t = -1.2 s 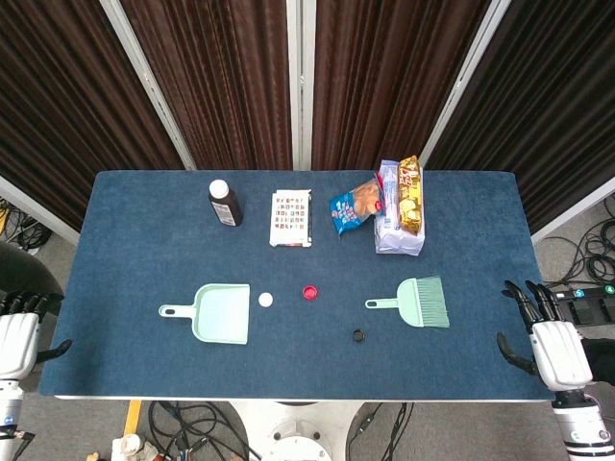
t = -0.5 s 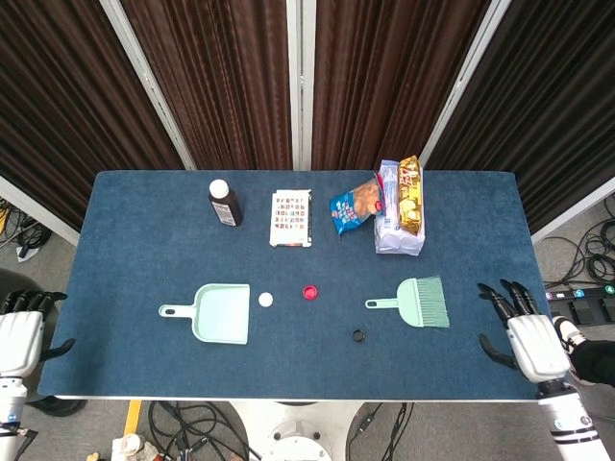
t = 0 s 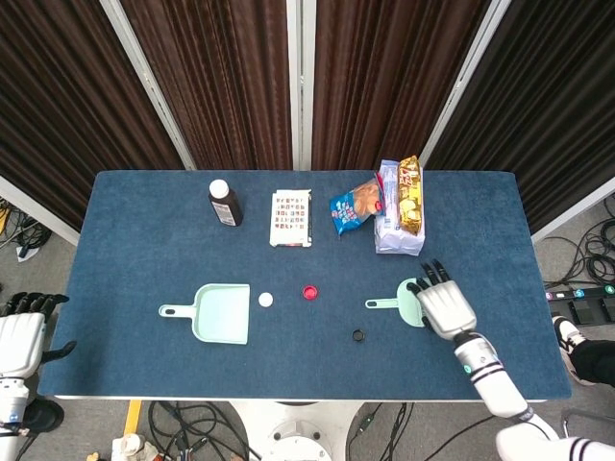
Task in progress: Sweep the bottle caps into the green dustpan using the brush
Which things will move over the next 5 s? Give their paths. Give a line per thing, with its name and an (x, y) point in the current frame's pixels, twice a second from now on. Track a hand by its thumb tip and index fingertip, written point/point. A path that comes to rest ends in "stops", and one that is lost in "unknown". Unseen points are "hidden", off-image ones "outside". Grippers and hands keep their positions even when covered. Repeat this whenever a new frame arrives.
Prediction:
green dustpan: (213, 313) (213, 313) (213, 313) (213, 313) (213, 313) (213, 313) (213, 313) (213, 313) (215, 311) (225, 308) (233, 310)
green hand brush: (414, 303) (414, 303) (414, 303) (414, 303) (414, 300) (423, 279) (430, 262) (430, 265) (427, 271) (398, 302) (364, 321)
left robot hand: (76, 342)/(68, 299) (75, 344)/(67, 301) (74, 346)/(66, 302) (74, 346)/(66, 303) (82, 341)/(77, 298) (125, 324)/(130, 286) (164, 324)/(173, 289) (176, 327)/(184, 294) (180, 325)/(188, 292) (189, 322)/(198, 291) (196, 321)/(207, 291)
right robot hand: (424, 319)/(407, 285) (390, 309)/(376, 285) (385, 310)/(372, 288) (383, 310)/(370, 289) (385, 308)/(371, 287) (398, 286)/(386, 262) (406, 269)/(398, 244) (406, 272)/(398, 247) (405, 278)/(395, 253) (376, 304)/(369, 279) (343, 322)/(337, 298)

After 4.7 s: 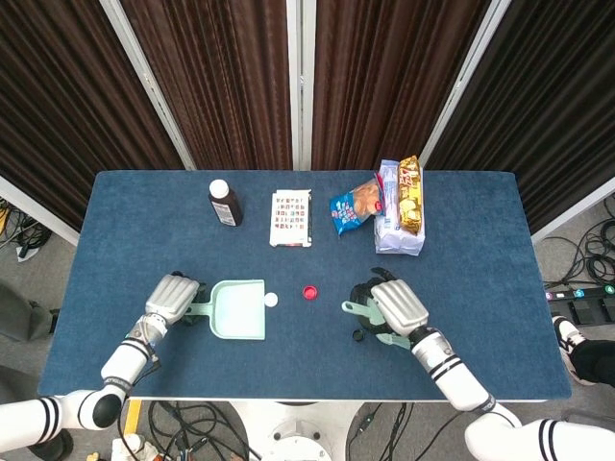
green dustpan: (230, 309) (234, 310) (239, 310) (256, 310) (266, 309) (270, 313) (273, 318) (278, 319) (286, 319) (291, 314) (282, 310)
green hand brush: (382, 320) (352, 322) (323, 317) (312, 309) (313, 302) (292, 315) (284, 318) (294, 325) (292, 318) (303, 303) (375, 299)
white bottle cap: (271, 300) (276, 299) (279, 299) hidden hidden hidden (266, 335) (270, 336) (278, 335) (284, 329) (266, 321)
red bottle cap: (309, 292) (309, 292) hidden hidden hidden hidden (264, 321) (268, 322) hidden (283, 314) (268, 306)
black bottle cap: (358, 335) hidden hidden (311, 332) (311, 332) (312, 333) (312, 336) hidden hidden (298, 326) (280, 324)
left robot hand: (192, 321)/(204, 291) (198, 321)/(209, 291) (203, 321)/(213, 292) (220, 320)/(231, 291) (231, 318)/(241, 290) (235, 321)/(246, 294) (239, 325)/(251, 297) (243, 327)/(254, 299) (251, 326)/(262, 297) (258, 321)/(269, 291) (240, 310)/(259, 272)
right robot hand: (360, 318)/(354, 294) (331, 325)/(326, 300) (304, 321)/(299, 297) (292, 307)/(286, 286) (293, 302)/(285, 282) (272, 317)/(264, 297) (267, 323)/(259, 301) (275, 328)/(269, 308) (272, 321)/(266, 300) (284, 305)/(279, 285) (357, 303)/(348, 281)

